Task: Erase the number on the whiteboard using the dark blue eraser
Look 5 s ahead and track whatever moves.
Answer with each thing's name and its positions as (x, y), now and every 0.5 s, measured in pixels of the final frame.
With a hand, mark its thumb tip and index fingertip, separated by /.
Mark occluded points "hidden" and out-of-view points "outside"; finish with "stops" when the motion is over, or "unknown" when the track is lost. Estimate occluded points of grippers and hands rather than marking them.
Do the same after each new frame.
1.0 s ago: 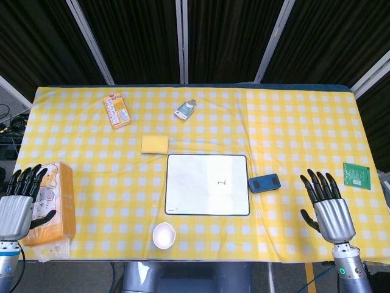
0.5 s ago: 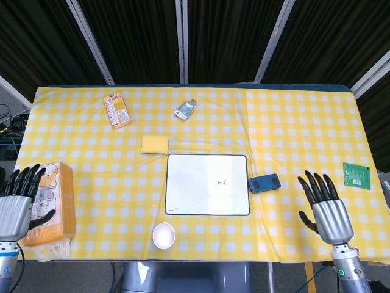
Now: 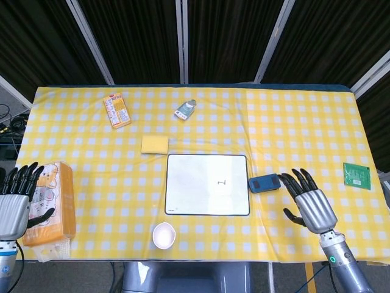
dark blue eraser: (264, 183) (264, 183) (264, 183) (264, 183) (263, 184) (256, 180) (235, 181) (208, 185) (204, 188) (218, 181) (209, 188)
right hand: (284, 209)/(278, 175) (273, 203)/(262, 173) (269, 196)/(259, 171) (265, 195)/(256, 173) (263, 193)/(256, 174) (254, 189)/(249, 170) (234, 190)/(228, 171) (208, 194)/(202, 175) (203, 197)/(197, 179) (217, 190)/(212, 172) (208, 197)/(202, 179)

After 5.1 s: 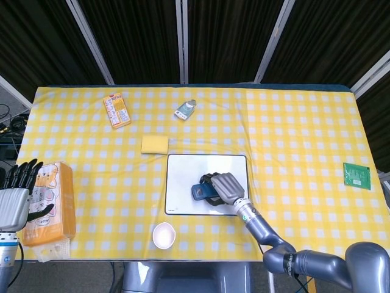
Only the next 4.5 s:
dark blue eraser: (207, 190) (204, 189) (217, 181) (206, 191) (206, 191) (228, 178) (250, 170) (264, 175) (265, 181) (264, 181)
right hand: (206, 198)/(200, 181) (204, 198)/(198, 180) (215, 189)/(211, 172) (204, 199)/(199, 182) (205, 200)/(199, 182) (226, 186)/(222, 168) (247, 178)/(244, 161) (261, 184)/(258, 165) (268, 190)/(265, 161) (284, 197)/(286, 163)

